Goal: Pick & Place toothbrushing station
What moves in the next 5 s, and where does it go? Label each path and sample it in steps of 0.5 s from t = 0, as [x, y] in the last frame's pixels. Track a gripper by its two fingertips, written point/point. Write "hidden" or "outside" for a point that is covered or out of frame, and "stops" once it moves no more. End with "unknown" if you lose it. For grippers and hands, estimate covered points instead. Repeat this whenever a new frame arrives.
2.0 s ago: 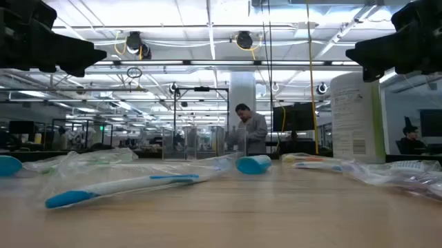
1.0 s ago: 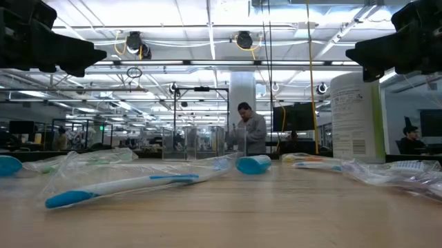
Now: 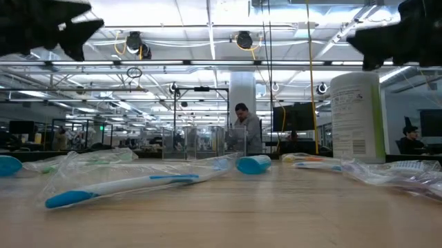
wrapped green toothbrush: [83, 161] [83, 161] [83, 161] [83, 161] [83, 160] [83, 157] [83, 155] [117, 111] [168, 63] [188, 105] [186, 127]
robot's left gripper: [103, 20]/[90, 6] [113, 25]/[106, 14] [125, 50]/[122, 38] [134, 66]/[133, 55] [108, 132]/[119, 127] [102, 165]/[117, 163] [110, 161]/[112, 160] [152, 86]/[152, 86] [181, 38]/[181, 38] [195, 88]/[195, 88] [195, 114]/[195, 114]
robot's right gripper: [355, 35]/[348, 41] [338, 24]/[333, 31] [302, 24]/[299, 31] [294, 43]/[293, 49] stops

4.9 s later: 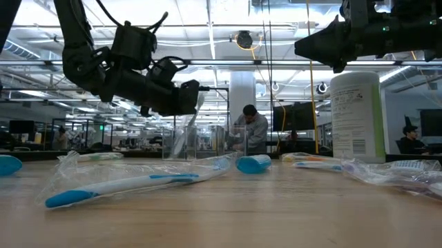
small blue mouthwash bottle: [6, 165] [6, 165] [6, 165] [6, 165] [6, 165] [6, 165] [6, 165] [14, 165] [66, 119] [161, 70] [198, 90]
robot's left gripper: [196, 111]/[196, 111] [193, 116]/[195, 116] [187, 113]/[196, 112] [181, 79]/[189, 77] [105, 109]/[97, 104] [0, 133]/outside outside outside [54, 129]/[42, 131] [170, 42]/[166, 50] [195, 86]/[189, 93]
robot's right gripper: [294, 45]/[295, 50] [294, 45]/[295, 50] [295, 42]/[294, 48] [288, 41]/[284, 55] [278, 35]/[274, 50] [278, 33]/[274, 48] [278, 30]/[273, 46] [278, 30]/[273, 46] [278, 28]/[273, 43] [278, 23]/[274, 39] [279, 19]/[274, 36]

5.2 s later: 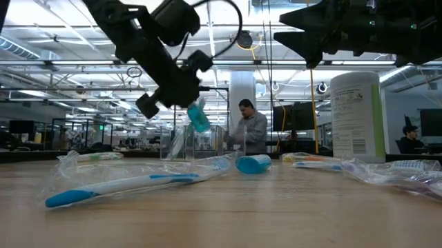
small blue mouthwash bottle: [198, 116] [198, 124] [198, 126] [199, 128] [199, 131] [200, 136] [201, 140] stops
robot's left gripper: [195, 99]/[188, 105] [196, 107]/[189, 112] [198, 108]/[190, 114] [202, 109]/[194, 113] [204, 108]/[194, 115] [213, 95]/[199, 109] [207, 60]/[202, 75] [168, 41]/[171, 45] [138, 57]/[141, 54] stops
robot's right gripper: [279, 19]/[274, 35] [279, 20]/[274, 36] [279, 20]/[274, 36] [279, 20]/[274, 36] [279, 20]/[274, 35] [279, 20]/[274, 35] [278, 20]/[274, 36] [272, 36]/[271, 49] [238, 65]/[246, 71] [246, 115]/[259, 115] [284, 153]/[298, 150]

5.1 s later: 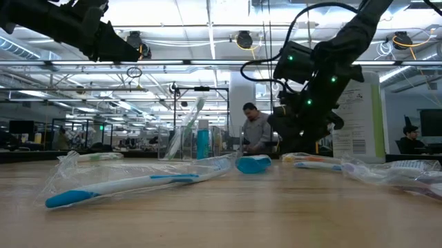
wrapped orange toothbrush: [314, 159] [314, 159] [311, 159] [306, 159] [275, 106] [249, 85] [227, 80] [220, 103] [221, 116] [220, 125] [220, 125]
robot's left gripper: [138, 58]/[140, 54] [138, 58]/[140, 54] [138, 58]/[140, 55] [138, 58]/[140, 55] [138, 58]/[140, 54] [139, 57]/[141, 52] [139, 56]/[141, 51] [139, 57]/[141, 52] [138, 58]/[140, 54] [138, 61]/[139, 56] [127, 81]/[132, 73]
robot's right gripper: [285, 151]/[299, 148] [292, 155]/[307, 152] [296, 164]/[306, 162] [293, 163]/[294, 163] [264, 108]/[264, 108] [228, 33]/[229, 34] [220, 68]/[221, 69] [216, 98]/[217, 98] [213, 108]/[217, 110] [210, 91]/[220, 95] [229, 72]/[237, 74]

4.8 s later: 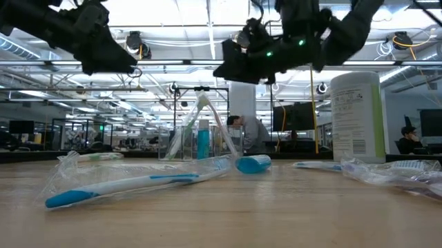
wrapped green and white toothbrush: [94, 157] [94, 157] [94, 157] [94, 157] [99, 150] [127, 112] [155, 74] [168, 85] [177, 109] [179, 119] [178, 122]
robot's left gripper: [134, 70]/[136, 63] [113, 102]/[124, 98] [95, 144]/[108, 145] [98, 157]/[111, 158] [104, 160]/[108, 160] [128, 147]/[129, 147] [169, 55]/[169, 55] [189, 67]/[190, 67] [192, 93]/[193, 93] [187, 108]/[189, 108] [184, 107]/[190, 107]
robot's right gripper: [216, 75]/[226, 78] [237, 62]/[244, 65] [238, 65]/[245, 68] [238, 65]/[245, 68] [238, 66]/[245, 68] [238, 66]/[245, 69] [238, 65]/[245, 68] [237, 64]/[244, 67] [239, 68]/[246, 71] [241, 72]/[248, 75] [241, 72]/[248, 75]

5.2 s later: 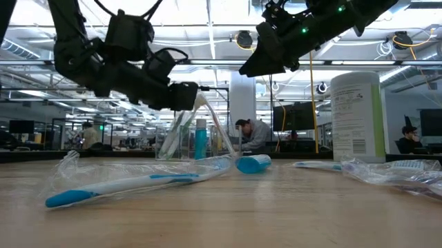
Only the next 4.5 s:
small blue mouthwash bottle: [253, 164] [253, 164] [253, 164] [253, 164] [252, 164] [251, 162] [251, 159] [243, 149] [229, 135] [215, 121]
robot's left gripper: [182, 104]/[191, 104] [175, 82]/[186, 80] [175, 68]/[182, 60] [172, 77]/[178, 69] [170, 81]/[175, 75] [170, 81]/[175, 75] [170, 81]/[175, 75] [171, 81]/[175, 73] [159, 66]/[163, 59] [156, 66]/[159, 60]
robot's right gripper: [241, 73]/[248, 75] [240, 70]/[241, 76] [265, 100]/[258, 100] [270, 138]/[253, 133] [272, 168]/[253, 162] [275, 172]/[262, 170] [276, 173]/[268, 171] [248, 108]/[241, 101] [225, 85]/[220, 76] [224, 110]/[217, 104]

